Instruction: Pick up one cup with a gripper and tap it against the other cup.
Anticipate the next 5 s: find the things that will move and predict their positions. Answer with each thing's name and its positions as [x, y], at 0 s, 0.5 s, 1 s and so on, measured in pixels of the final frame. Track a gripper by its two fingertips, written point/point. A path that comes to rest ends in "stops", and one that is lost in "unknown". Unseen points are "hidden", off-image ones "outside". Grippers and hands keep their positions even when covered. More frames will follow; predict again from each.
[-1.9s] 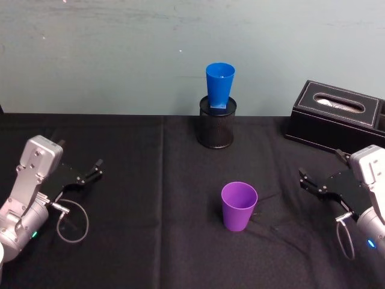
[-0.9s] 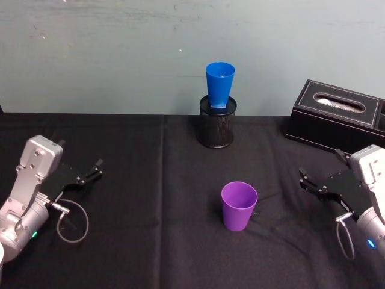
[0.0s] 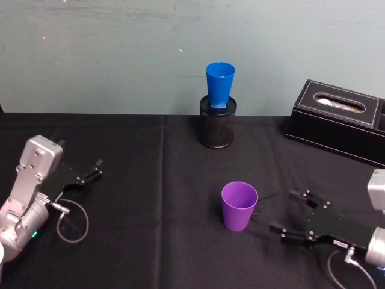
purple cup: [238, 205] [238, 205] [238, 205] [238, 205] [238, 206] [238, 206] [238, 206] [238, 204] [239, 193] [241, 168] [241, 159]
robot's right gripper: [270, 227]/[288, 197] [251, 225]/[268, 198] [236, 223]/[253, 196] [226, 217]/[244, 191] [224, 215]/[242, 188] [224, 215]/[242, 188] [226, 211]/[239, 191] [226, 211]/[239, 191] [227, 195]/[240, 176] [229, 170]/[243, 151] [229, 160]/[242, 141]

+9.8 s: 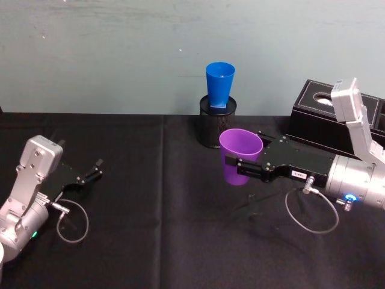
purple cup: [239, 155] [239, 155] [239, 155] [239, 155] [239, 155] [238, 156] [231, 142] [223, 122] [219, 101] [218, 88] [218, 83]
robot's right gripper: [227, 159]/[240, 139] [227, 159]/[240, 139] [227, 159]/[240, 139] [227, 159]/[240, 139] [227, 159]/[240, 139] [226, 161]/[239, 141] [219, 147]/[234, 129] [208, 121]/[226, 107] [205, 97]/[224, 86] [203, 83]/[224, 75] [204, 77]/[224, 70]

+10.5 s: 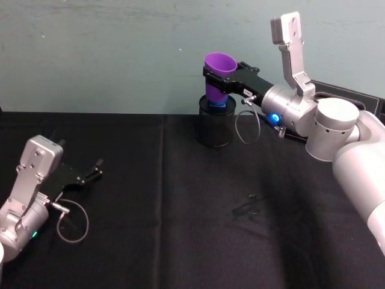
purple cup: [219, 76] [219, 76] [219, 77] [224, 95] [230, 113] [235, 131] [233, 137] [232, 143] stops
robot's right gripper: [205, 72]/[226, 65] [205, 72]/[226, 65] [205, 74]/[226, 66] [211, 85]/[231, 76] [217, 107]/[235, 94] [222, 132]/[237, 116] [219, 144]/[233, 128] stops

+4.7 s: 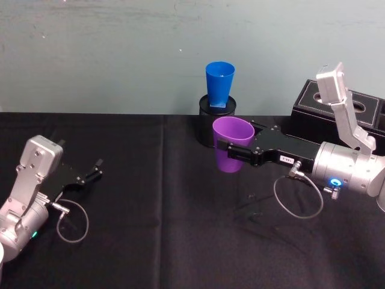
purple cup: [232, 143] [232, 143] [232, 143] [233, 144] [237, 153] [242, 175] [240, 185] [238, 195] [238, 199] stops
robot's right gripper: [219, 144]/[234, 128] [219, 144]/[234, 128] [219, 144]/[234, 128] [219, 144]/[234, 128] [226, 157]/[240, 140] [230, 183]/[242, 165] [228, 199]/[239, 181] [226, 204]/[238, 185] [225, 208]/[240, 182] [228, 184]/[245, 159] [268, 148]/[299, 139]

